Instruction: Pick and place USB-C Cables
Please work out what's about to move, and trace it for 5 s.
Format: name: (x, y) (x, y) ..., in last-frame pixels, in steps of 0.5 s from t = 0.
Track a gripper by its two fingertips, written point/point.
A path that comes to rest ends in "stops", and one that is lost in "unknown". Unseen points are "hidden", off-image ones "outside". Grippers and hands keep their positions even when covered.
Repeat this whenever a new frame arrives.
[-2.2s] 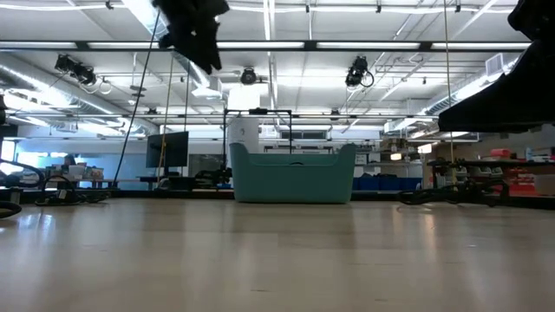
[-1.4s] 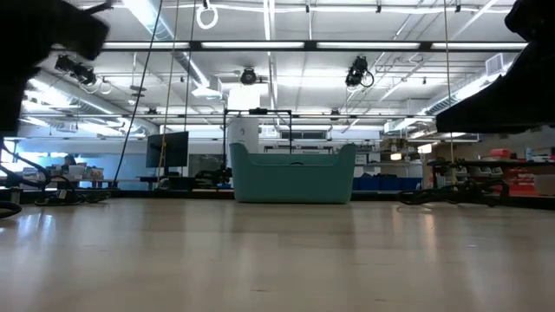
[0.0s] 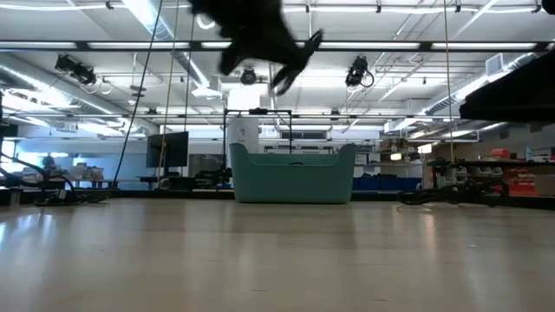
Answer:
black coiled USB-C cable: (297, 64) (275, 149) hidden hidden hidden hidden hidden hidden hidden hidden hidden
black bundled USB-C cable: (70, 195) (70, 195) (70, 195) (70, 195) (70, 195) (70, 195) (129, 159) (202, 114) (251, 99) (265, 131) (279, 163)
robot's left gripper: (302, 68)/(304, 66) (281, 144)/(284, 144) (274, 157)/(282, 155) (264, 105)/(274, 98) (134, 122)/(140, 125) (82, 183)/(101, 191) (79, 199)/(87, 203) (146, 184)/(148, 183) (317, 52)/(318, 51) (306, 146)/(308, 146) (290, 166)/(300, 164)
robot's right gripper: (464, 103)/(457, 114) (451, 108)/(447, 119) (453, 111)/(448, 122) (456, 115)/(450, 126) (448, 115)/(444, 127) (448, 118)/(445, 128) (448, 118)/(445, 128) (446, 119)/(443, 129) (430, 124)/(432, 133) (437, 130)/(435, 141) (441, 129)/(439, 141)

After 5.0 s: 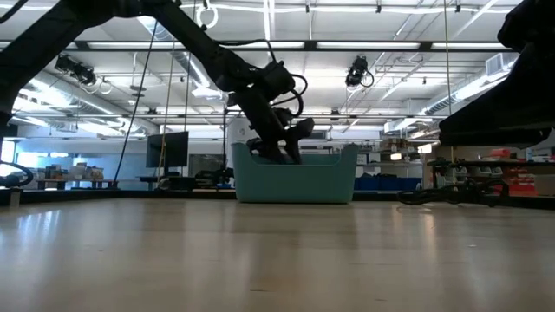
black coiled USB-C cable: hidden hidden hidden hidden hidden hidden hidden hidden (327, 73) (315, 137) hidden
robot's left gripper: (290, 166)/(300, 164) (300, 141)/(309, 139) (299, 166)/(300, 166) (282, 123)/(283, 123) (269, 140)/(269, 141) (278, 140)/(279, 140) (280, 140)/(281, 140) (273, 121)/(274, 122) outside outside outside
robot's right gripper: (441, 129)/(439, 141) (441, 129)/(439, 141) (442, 130)/(439, 141) (473, 147)/(462, 165) outside outside outside outside (301, 61)/(302, 62) (305, 137)/(306, 137) (306, 158)/(312, 161)

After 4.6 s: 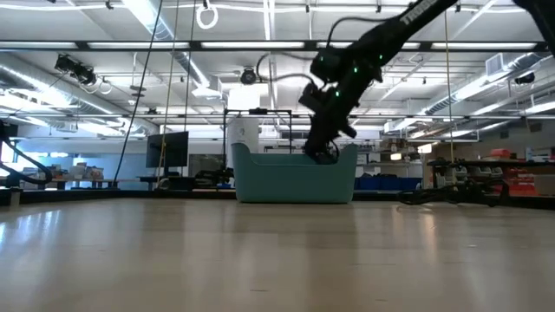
large black USB-C cable bundle: (455, 192) (455, 192) (455, 192) (456, 193) (459, 194) (456, 177) (420, 126) (304, 78) (266, 154) (264, 155) (261, 155)
robot's right gripper: (306, 148)/(308, 149) (304, 144)/(311, 148) (354, 80)/(356, 84) (424, 132)/(430, 128) (450, 202)/(459, 193) (455, 192)/(456, 192) (415, 120)/(416, 121) (296, 77)/(296, 78) (260, 149)/(261, 150) (253, 147)/(258, 154) (284, 130)/(289, 135)

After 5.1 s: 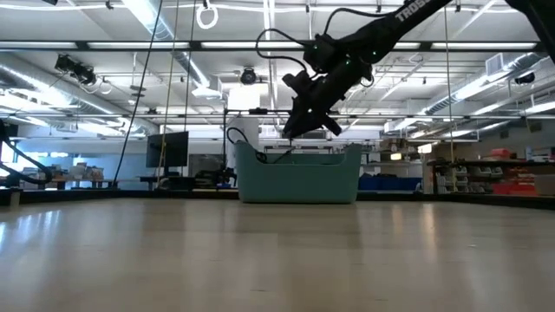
large black USB-C cable bundle: (261, 155) (262, 156) (263, 156) (264, 156) (265, 157) (262, 133) (269, 152) (275, 160) (279, 162) stops
robot's right gripper: (283, 131)/(288, 135) (255, 145)/(264, 155) (275, 165)/(285, 169) (263, 152)/(264, 147) (261, 162)/(261, 159) (261, 126)/(261, 126) (269, 149)/(269, 148) (274, 174)/(274, 173) (273, 135)/(275, 134) (274, 173)/(275, 173) (287, 126)/(287, 126)

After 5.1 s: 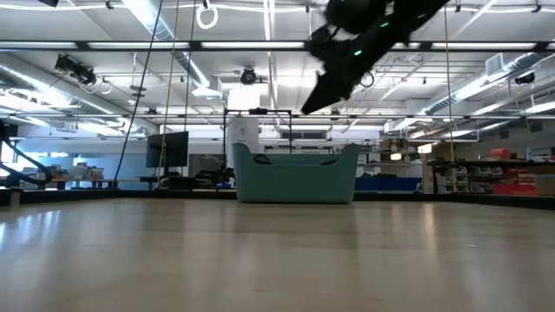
robot's left gripper: outside (188, 43)/(189, 42) (306, 61)/(306, 61) (273, 64)/(273, 64) (170, 41)/(170, 41) (147, 46)/(147, 46) (148, 63)/(148, 63) (147, 80)/(146, 79) (144, 83)/(143, 82) (146, 76)/(144, 75) (146, 76)/(145, 75)
robot's right gripper: (302, 113)/(302, 113) (436, 35)/(436, 36) (444, 49)/(444, 49) (439, 46)/(439, 46) (439, 54)/(439, 54) (432, 69)/(432, 69) (429, 86)/(429, 86) (441, 76)/(440, 76) stops

